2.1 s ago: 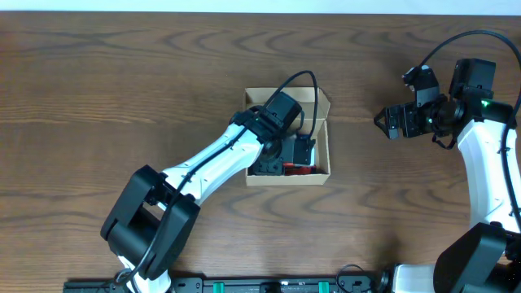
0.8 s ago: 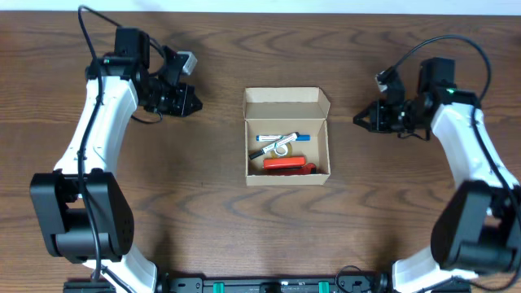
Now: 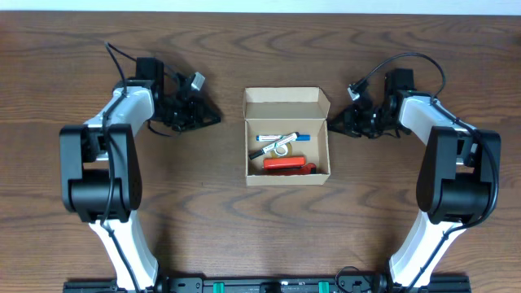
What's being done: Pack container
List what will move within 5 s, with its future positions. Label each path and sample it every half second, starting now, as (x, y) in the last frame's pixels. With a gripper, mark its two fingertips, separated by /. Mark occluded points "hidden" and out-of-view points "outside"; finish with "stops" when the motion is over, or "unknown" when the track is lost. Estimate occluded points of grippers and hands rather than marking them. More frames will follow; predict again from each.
cardboard box with hinged lid: (287, 137) (287, 137) (287, 136) (288, 134) (289, 127) (290, 119) (290, 131) (289, 145) (287, 151) stops
robot's left gripper: (218, 120)/(219, 120) (224, 112)/(224, 112) (232, 104)/(233, 103) (239, 109)/(239, 109) (259, 105)/(260, 105) (263, 94)/(263, 94) (264, 80)/(264, 80) (252, 115)/(253, 115) (199, 126)/(216, 131) (156, 121)/(194, 125) (137, 154)/(178, 153)
robot's right gripper: (324, 125)/(324, 125) (318, 117)/(318, 117) (318, 110)/(318, 110) (319, 108)/(319, 108) (315, 104)/(315, 104) (312, 105)/(312, 105) (312, 108)/(312, 108) (313, 110)/(313, 110) (322, 111)/(324, 112) (353, 82)/(358, 82) (315, 94)/(320, 94)

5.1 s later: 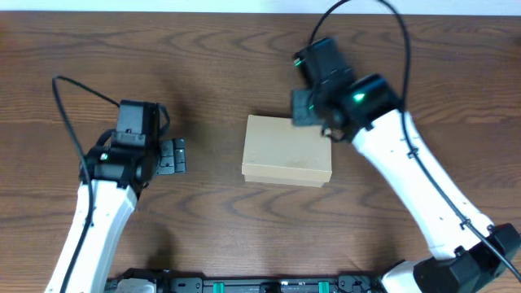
robot's left gripper: (133, 153)/(176, 152) (131, 154)/(174, 152) (131, 154)/(174, 152) (137, 121)/(180, 127) (139, 134)/(182, 142) (141, 171)/(184, 177) (140, 177)/(183, 181) (142, 201)/(183, 204) (143, 205)/(183, 208) stops
robot's right gripper: (303, 105)/(309, 105) (292, 154)/(292, 154) (292, 164)/(292, 164) (319, 110)/(348, 114) (375, 97)/(412, 103) (370, 173)/(406, 177) (366, 176)/(408, 180) (366, 176)/(408, 180) (370, 163)/(414, 165) (375, 158)/(421, 158) (370, 166)/(416, 164)

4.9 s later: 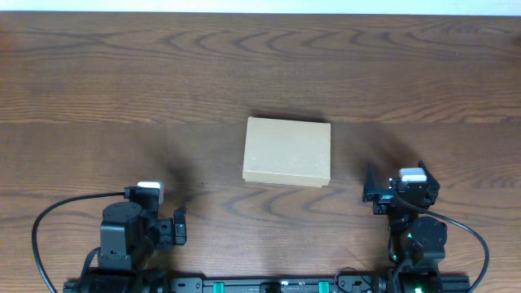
robot's left gripper: (143, 205)/(183, 208) (143, 205)/(183, 208) (143, 205)/(183, 208) (143, 205)/(183, 208) (142, 205)/(183, 208) (142, 178)/(184, 185) (133, 167)/(177, 172) stops

